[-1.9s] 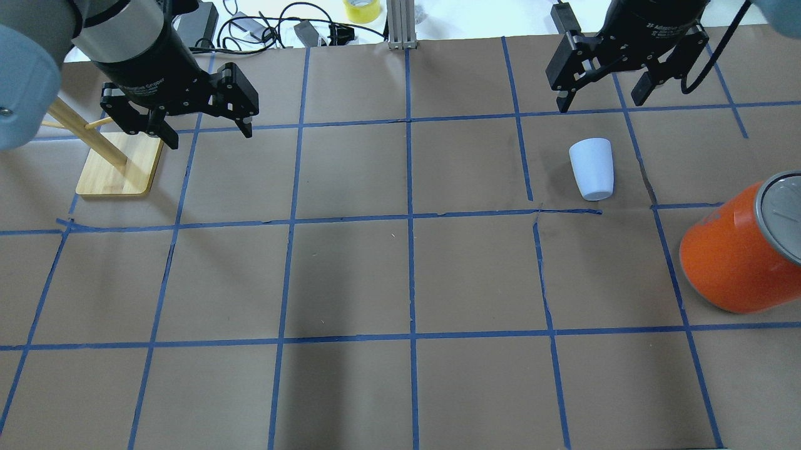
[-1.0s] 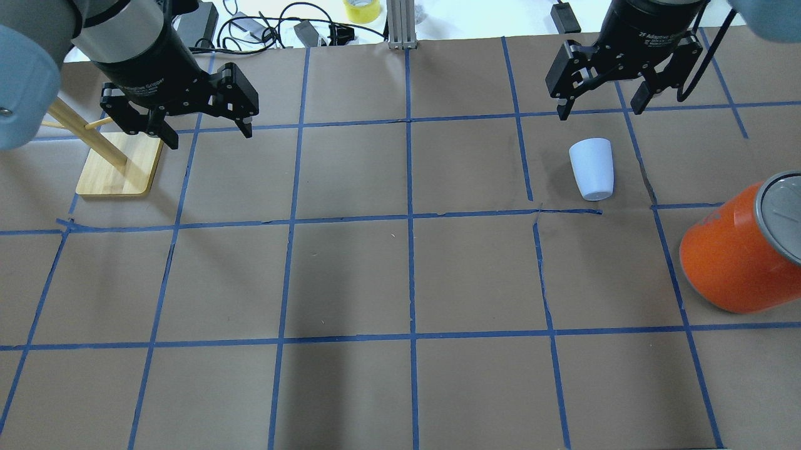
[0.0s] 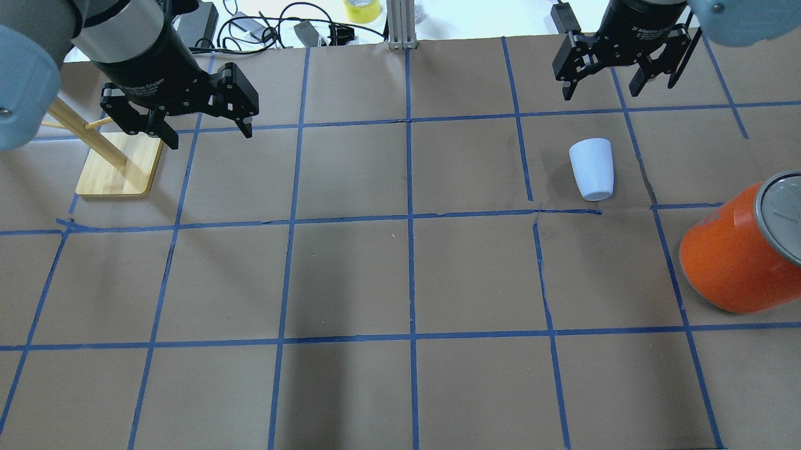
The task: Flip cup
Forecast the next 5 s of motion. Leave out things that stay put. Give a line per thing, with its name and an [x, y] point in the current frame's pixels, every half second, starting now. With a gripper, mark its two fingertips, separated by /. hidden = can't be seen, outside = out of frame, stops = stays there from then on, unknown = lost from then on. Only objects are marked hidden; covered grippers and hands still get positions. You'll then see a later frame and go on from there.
robot's right gripper: [569, 96]/[629, 93] [587, 100]/[639, 100] [580, 129]/[627, 131] [573, 149]/[617, 150] [570, 154]/[613, 155] [567, 161]/[609, 162] [566, 164]/[607, 163] [569, 166]/[605, 165] [577, 168]/[597, 167] [581, 168]/[593, 167] [571, 158]/[584, 156]

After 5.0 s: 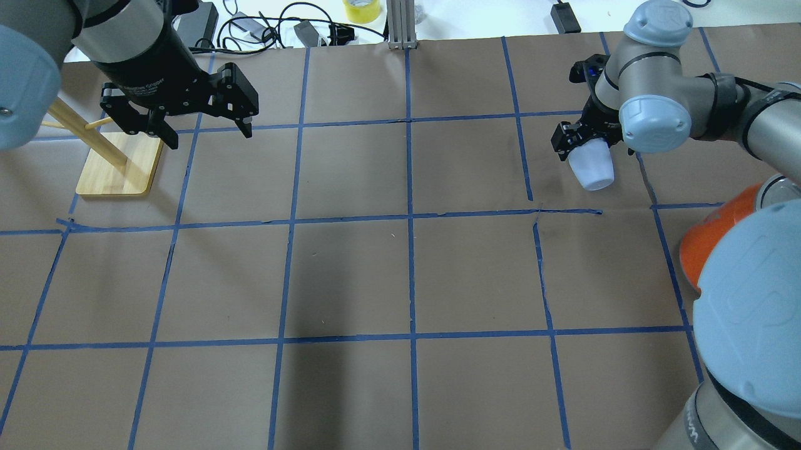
pale blue cup: [589, 161] [536, 158] [482, 165] [426, 174] [388, 185] [387, 195] [387, 201] stops
robot's left gripper: [180, 144]/[247, 132] [180, 144]/[247, 132] [180, 144]/[247, 132] [179, 143]/[247, 132] [179, 143]/[247, 132] [179, 143]/[247, 132] [179, 144]/[247, 132] [179, 143]/[247, 132] [179, 143]/[247, 132] [180, 143]/[247, 131] [178, 133]/[239, 116]
robot's right gripper: [572, 158]/[584, 156] [516, 155]/[527, 149] [453, 165]/[460, 156] [400, 184]/[404, 172] [373, 195]/[372, 183] [372, 204]/[371, 193] [371, 210]/[370, 198] [371, 217]/[371, 205] [370, 219]/[370, 206] [371, 231]/[370, 192] [373, 227]/[373, 187]

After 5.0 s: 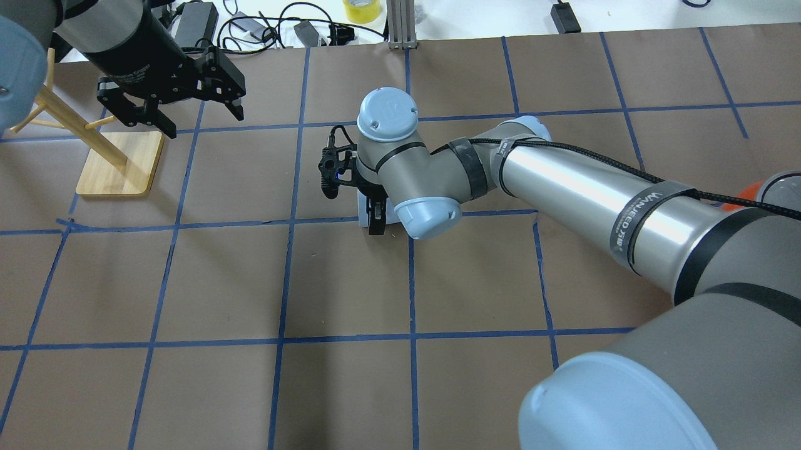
pale blue cup: [386, 206] [386, 206] [386, 206] [386, 206] [386, 206] [386, 207] [374, 189] [341, 155] [277, 104] [227, 123] [222, 135]
robot's left gripper: [178, 133]/[239, 116] [213, 131]/[260, 107] [267, 152]/[302, 126] [311, 178]/[338, 151] [360, 195]/[384, 169] [374, 211]/[397, 188] [383, 197]/[390, 191] [358, 141]/[361, 139] [292, 99]/[296, 98] [238, 123]/[242, 123] [236, 135]/[240, 135]
robot's right gripper: [373, 227]/[372, 187] [386, 214]/[388, 172] [442, 178]/[451, 136] [473, 161]/[494, 117] [493, 147]/[532, 106] [502, 144]/[558, 116] [534, 140]/[599, 123] [547, 148]/[617, 135] [559, 144]/[629, 139] [558, 146]/[628, 145] [553, 136]/[621, 134]

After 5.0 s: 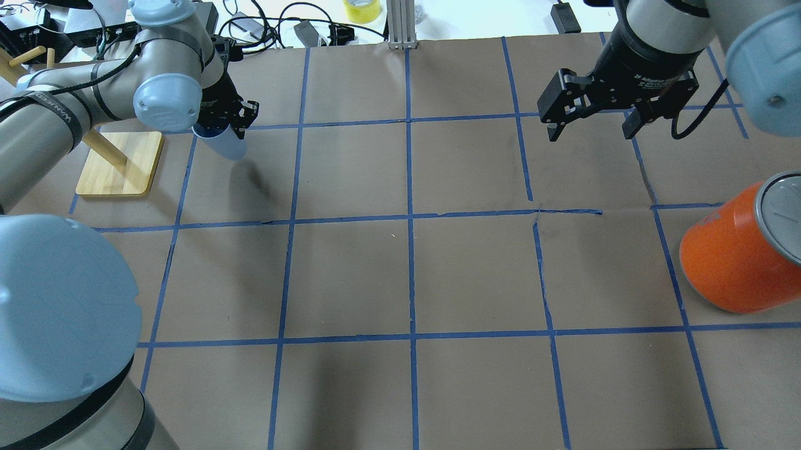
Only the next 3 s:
robot's left gripper: [236, 135]/[240, 135] [239, 145]/[245, 145] [219, 127]/[258, 127] [220, 96]/[274, 100] [215, 133]/[273, 139] [209, 118]/[272, 120] [214, 122]/[278, 121]
robot's right gripper: [553, 136]/[621, 134] [551, 135]/[618, 133] [551, 137]/[617, 135] [559, 144]/[626, 139] [559, 153]/[626, 147] [557, 159]/[623, 152] [555, 160]/[621, 153]

